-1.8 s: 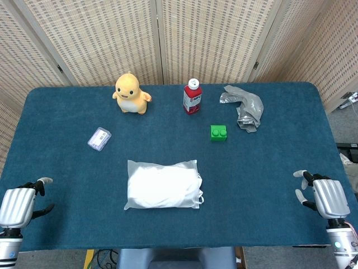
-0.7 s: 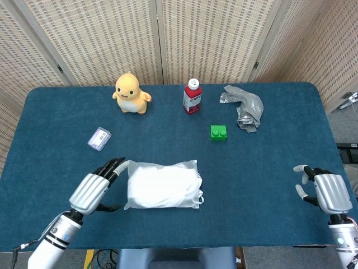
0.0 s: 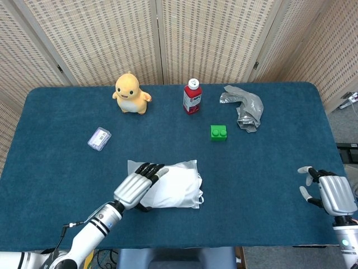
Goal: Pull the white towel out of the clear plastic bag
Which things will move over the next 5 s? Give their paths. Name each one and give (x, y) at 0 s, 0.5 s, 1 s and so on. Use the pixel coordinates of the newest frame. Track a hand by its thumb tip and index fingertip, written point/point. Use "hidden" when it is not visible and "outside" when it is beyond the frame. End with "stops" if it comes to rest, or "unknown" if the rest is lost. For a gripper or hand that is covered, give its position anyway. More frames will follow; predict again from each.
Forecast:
white towel: (164, 186) (164, 186) (164, 186) (164, 185) (167, 183) (173, 180) (175, 178) (178, 178) (179, 179) stops
clear plastic bag: (163, 185) (163, 185) (163, 185) (163, 185) (164, 183) (167, 182) (167, 181) (170, 181) stops
left robot hand: (148, 211)/(168, 170) (153, 209)/(171, 171) (158, 207)/(174, 171) (157, 206)/(173, 170) (159, 201)/(173, 170) (165, 195)/(174, 170) (164, 194)/(174, 170) (166, 195)/(179, 171) (166, 196)/(181, 172) stops
right robot hand: (301, 188)/(308, 185) (299, 189)/(306, 186) (298, 190)/(304, 187) (296, 191)/(303, 188) (293, 190)/(300, 187) (289, 188)/(295, 185) (277, 184)/(278, 167) (254, 179)/(252, 157) (231, 178)/(228, 157) (216, 179)/(211, 160) (213, 182)/(204, 162)

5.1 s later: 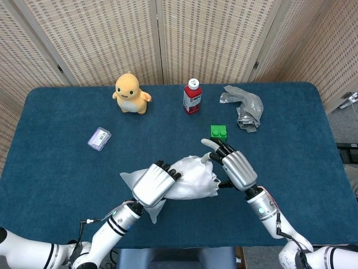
white towel: (181, 180) (181, 181) (179, 181) (174, 179) (169, 177) (169, 175) (175, 171) (183, 167) (187, 164) stops
clear plastic bag: (172, 183) (172, 184) (170, 184) (166, 183) (163, 181) (165, 179) (170, 175) (178, 171) (181, 168) stops
left robot hand: (167, 197)/(182, 174) (167, 198)/(181, 175) (165, 198)/(179, 175) (160, 197)/(172, 173) (155, 195)/(166, 166) (154, 195)/(168, 162) (155, 196)/(172, 164) (158, 198)/(174, 173) (165, 201)/(179, 185) (173, 201)/(185, 193) (178, 201)/(190, 195)
right robot hand: (213, 183)/(202, 162) (211, 182)/(200, 168) (209, 180)/(198, 169) (200, 174)/(189, 163) (190, 167)/(178, 158) (189, 165)/(180, 154) (198, 161)/(189, 151) (210, 158)/(203, 147) (216, 156)/(209, 144) stops

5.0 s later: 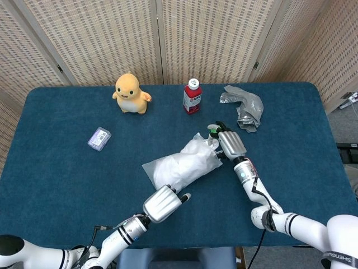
left robot hand: (178, 201)/(190, 195) (178, 200)/(191, 195) (177, 196)/(185, 191) (174, 194)/(180, 189) (173, 193)/(178, 188) stops

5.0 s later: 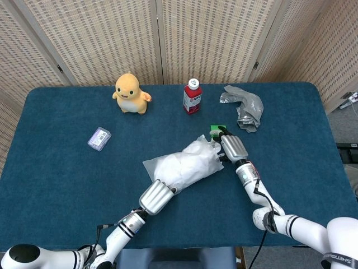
white towel: (189, 163) (189, 164) (190, 164) (191, 163) (194, 162) (202, 157) (213, 150) (217, 147) (219, 146) (219, 147) (218, 152)
clear plastic bag: (183, 166) (183, 166) (183, 166) (182, 166) (179, 166) (170, 164) (155, 162) (144, 161) (138, 158) (138, 156) (143, 150)
left robot hand: (172, 193)/(176, 189) (170, 193)/(174, 187) (167, 191)/(171, 185) (164, 189)/(169, 183) (157, 186)/(161, 180) (144, 182)/(148, 176) (128, 178)/(131, 171) (116, 176)/(119, 169) (110, 175)/(113, 168) (109, 177)/(112, 164) (110, 183)/(115, 148)
right robot hand: (219, 158)/(213, 144) (219, 158)/(214, 144) (221, 157)/(215, 144) (222, 157)/(218, 144) (228, 155)/(224, 143) (236, 149)/(233, 135) (243, 139)/(240, 125) (246, 134)/(244, 119) (247, 135)/(245, 118) (245, 137)/(243, 113) (235, 140)/(241, 110)

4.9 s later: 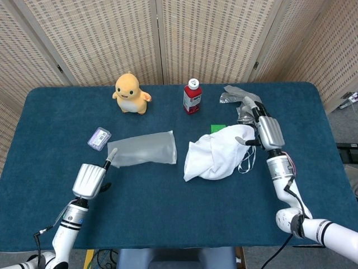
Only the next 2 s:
left robot hand: (111, 184)/(116, 149) (109, 178)/(110, 142) (97, 182)/(95, 145) (83, 188)/(78, 150) (66, 198)/(58, 161)
right robot hand: (235, 138)/(242, 108) (235, 149)/(238, 116) (246, 167)/(245, 133) (257, 185)/(253, 148) (267, 196)/(265, 159)

